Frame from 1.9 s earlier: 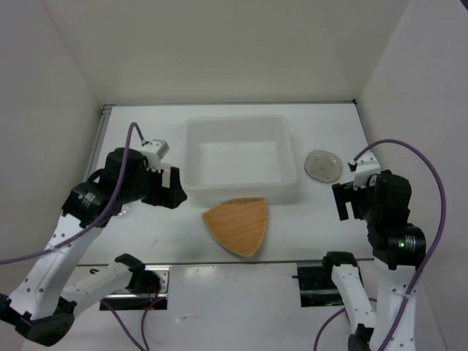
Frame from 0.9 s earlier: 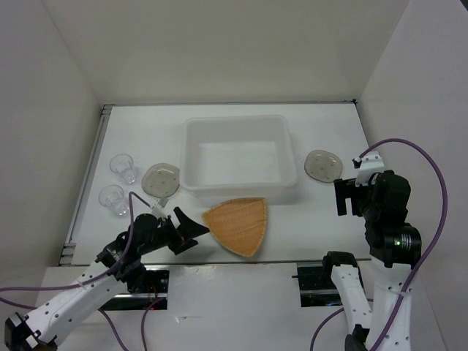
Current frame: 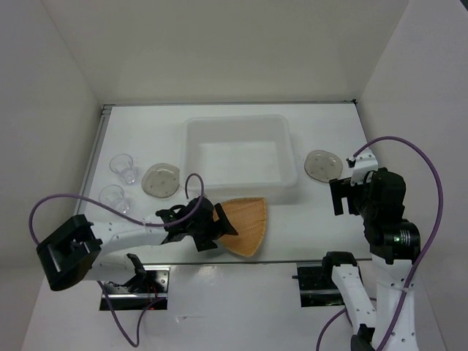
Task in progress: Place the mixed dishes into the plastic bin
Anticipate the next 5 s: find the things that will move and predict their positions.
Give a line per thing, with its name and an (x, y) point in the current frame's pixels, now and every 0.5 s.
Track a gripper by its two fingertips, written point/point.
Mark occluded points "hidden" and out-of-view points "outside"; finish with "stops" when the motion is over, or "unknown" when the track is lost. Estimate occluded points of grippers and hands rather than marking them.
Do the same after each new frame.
orange woven fan-shaped tray: (238, 224) (251, 220) (265, 230) (272, 177) (243, 152) (249, 151) (253, 152) stops
robot's left gripper: (217, 245)/(236, 233) (233, 239)/(249, 229) (242, 236)/(242, 236) (246, 178)/(246, 178) (229, 160)/(229, 160) (240, 153)/(240, 153) (238, 169)/(251, 154) (192, 131)/(216, 118) (166, 153)/(193, 147) (162, 157)/(189, 151) (161, 170)/(187, 164)
robot's right gripper: (337, 196)/(368, 189) (336, 196)/(367, 189) (340, 192)/(370, 187) (343, 175)/(373, 172) (343, 169)/(374, 167) (341, 171)/(373, 168) (338, 169)/(370, 167) (329, 166)/(361, 162) (315, 149)/(341, 144) (320, 164)/(343, 163) (329, 165)/(352, 164)

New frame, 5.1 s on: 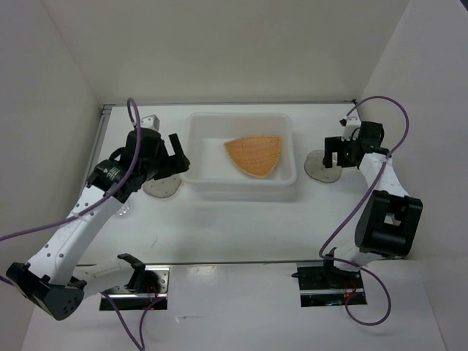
smoky glass plate: (323, 166) (323, 166) (323, 166) (324, 167) (325, 169) (329, 119) (259, 141) (258, 154) stops
robot's left gripper: (163, 169)/(188, 162) (171, 166)/(196, 164) (169, 163)/(194, 163) (165, 172)/(190, 170) (159, 175)/(184, 170) (153, 175)/(178, 167) (149, 171)/(174, 163) (141, 183)/(166, 173) (152, 189)/(175, 178) (160, 197)/(174, 178) (161, 203)/(172, 182)
robot's right gripper: (323, 162)/(346, 160) (324, 168)/(342, 165) (326, 172)/(343, 176) (328, 169)/(339, 173) (333, 171)/(333, 171) (353, 109)/(353, 109) (271, 132)/(271, 132) (268, 142)/(268, 142) (268, 131)/(287, 119) (311, 167)/(336, 159) (323, 174)/(350, 168)

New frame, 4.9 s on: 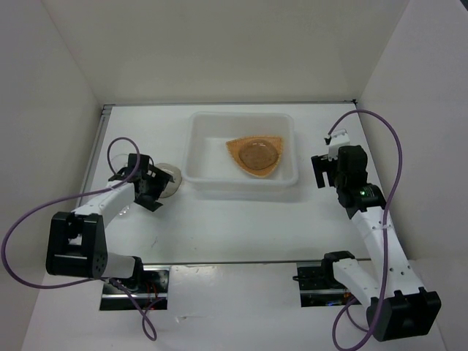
smoky glass plate: (161, 180) (162, 180) (171, 173) (169, 148) (197, 90) (255, 136) (259, 153) (253, 158) stops
robot's left gripper: (161, 203)/(172, 182) (162, 203)/(170, 188) (168, 189)/(168, 189) (150, 163)/(150, 163) (181, 102)/(181, 102) (243, 151)/(243, 151) (245, 160)/(245, 160) (234, 148)/(252, 135) (125, 137)/(145, 122) (119, 166)/(139, 152) (133, 168)/(134, 167)

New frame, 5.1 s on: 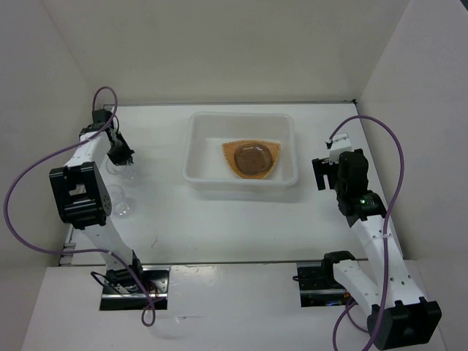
clear plastic cup: (121, 167) (140, 113) (195, 136) (207, 145) (208, 145) (208, 145) (208, 145) (208, 145) (208, 145) hidden hidden
clear plastic cup: (115, 200) (115, 200) (115, 200) (115, 200) (115, 200) (115, 200) (115, 200) (120, 200) (140, 190) (186, 170) (206, 162)
robot's left gripper: (132, 163)/(132, 163) (157, 93)/(157, 93) (223, 137)/(223, 137) (216, 143)/(216, 143) (204, 135)/(225, 137) (109, 157)/(134, 144) (119, 199)/(142, 186) (122, 199)/(142, 187) (127, 161)/(127, 161) (210, 125)/(210, 125) (213, 163)/(213, 163)

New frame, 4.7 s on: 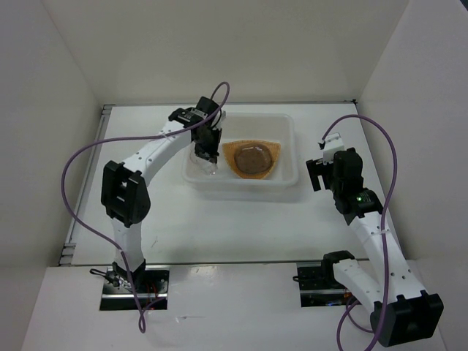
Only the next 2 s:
robot's left gripper: (215, 161)/(215, 161) (214, 166)/(214, 166) (211, 150)/(230, 152) (153, 120)/(181, 119) (135, 164)/(161, 158)

